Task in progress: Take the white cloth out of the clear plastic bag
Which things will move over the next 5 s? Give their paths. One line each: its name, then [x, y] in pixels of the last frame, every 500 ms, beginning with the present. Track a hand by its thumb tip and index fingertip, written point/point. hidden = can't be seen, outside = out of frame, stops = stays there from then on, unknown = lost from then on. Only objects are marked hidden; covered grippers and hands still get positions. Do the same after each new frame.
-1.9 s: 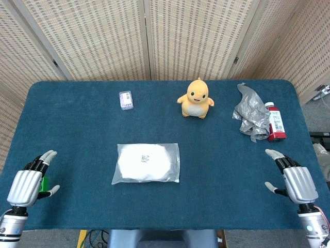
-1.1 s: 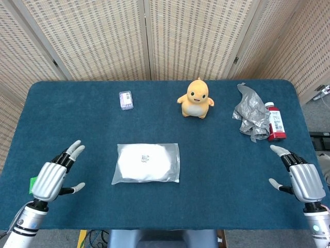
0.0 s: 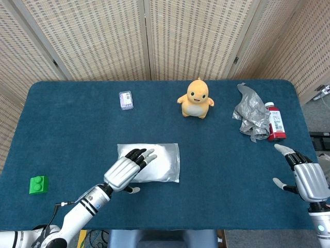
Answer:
clear plastic bag: [147, 163] [147, 163] [147, 163] [147, 163] [147, 163] [148, 162] [149, 162] [152, 160] [157, 158] [160, 159] [160, 158]
white cloth: [145, 163] [145, 163] [145, 163] [145, 163] [145, 162] [146, 162] [147, 162] [151, 161] [155, 160] [158, 160] [159, 160]
left robot hand: [140, 189]/[157, 156] [143, 187]/[159, 154] [146, 182]/[161, 151] [140, 181]/[156, 150] [139, 179]/[152, 149] [139, 176]/[150, 147] [141, 173]/[151, 149] [144, 171]/[152, 150] [147, 171]/[156, 149] [149, 172]/[160, 150] [149, 172]/[160, 150]
right robot hand: [273, 179]/[275, 145] [270, 179]/[269, 146] [269, 180]/[269, 147] [267, 181]/[267, 148] [266, 182]/[266, 149] [265, 182]/[264, 149] [263, 182]/[261, 149] [257, 177]/[255, 147] [237, 166]/[235, 148] [210, 159]/[209, 145] [195, 159]/[192, 145]

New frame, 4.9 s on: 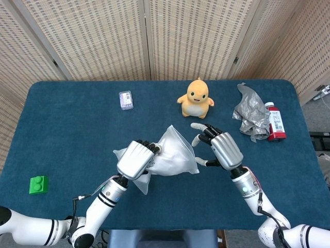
clear plastic bag: [160, 158] [160, 159] [160, 159] [158, 159] [157, 159] [158, 158] [159, 157] [159, 156] [166, 154] [174, 152] [178, 151]
white cloth: [159, 160] [159, 160] [158, 161] [158, 161] [157, 160] [158, 160] [159, 158] [159, 157] [166, 155] [174, 152] [179, 151]
left robot hand: [150, 172]/[160, 150] [149, 172]/[160, 150] [149, 173]/[160, 150] [149, 172]/[160, 150] [149, 172]/[160, 150] [147, 174]/[158, 149] [142, 176]/[156, 145] [138, 178]/[155, 141] [139, 178]/[154, 144] [141, 179]/[155, 146] [144, 185]/[158, 160]
right robot hand: [195, 159]/[193, 145] [193, 160]/[188, 143] [191, 162]/[183, 140] [186, 164]/[178, 139] [183, 163]/[174, 138] [182, 159]/[172, 138] [181, 156]/[171, 137] [180, 154]/[173, 135] [182, 152]/[176, 134] [187, 151]/[180, 133] [196, 150]/[189, 132]

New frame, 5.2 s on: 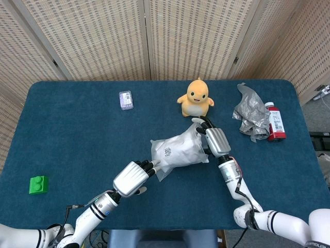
left robot hand: [146, 189]/[160, 168] [150, 191]/[164, 172] [150, 189]/[162, 170] [152, 187]/[164, 171] [160, 177]/[171, 171] [164, 176]/[175, 171] [166, 173]/[173, 171] [167, 172]/[173, 170] [165, 170]/[170, 168] stops
right robot hand: [200, 150]/[194, 132] [207, 152]/[201, 136] [207, 151]/[201, 134] [207, 150]/[201, 133] [208, 150]/[202, 133] stops

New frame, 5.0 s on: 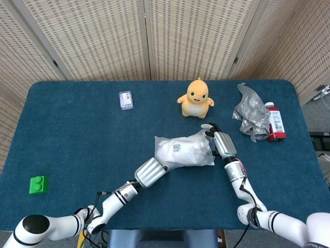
clear plastic bag: [184, 151] [184, 151] [180, 149] [167, 144] [145, 137] [131, 134] [134, 130] stops
white cloth: [185, 151] [185, 151] [184, 149] [184, 143] [188, 135] [211, 140] [205, 141] [206, 143] stops
left robot hand: [163, 169]/[168, 167] [161, 169]/[166, 167] [153, 164]/[157, 161] [135, 156]/[139, 152] [112, 147]/[115, 142] [99, 148]/[104, 140] [99, 156]/[109, 129] [100, 154]/[107, 125] [88, 154]/[90, 123] [61, 168]/[61, 140] [48, 181]/[48, 154]
right robot hand: [208, 152]/[202, 135] [209, 151]/[203, 135] [208, 148]/[204, 132] [209, 141]/[207, 126] [214, 132]/[214, 118] [215, 133]/[216, 118] [205, 136]/[206, 105] [207, 142]/[207, 108] [221, 154]/[218, 118] [243, 169]/[240, 132] [255, 179]/[254, 143]

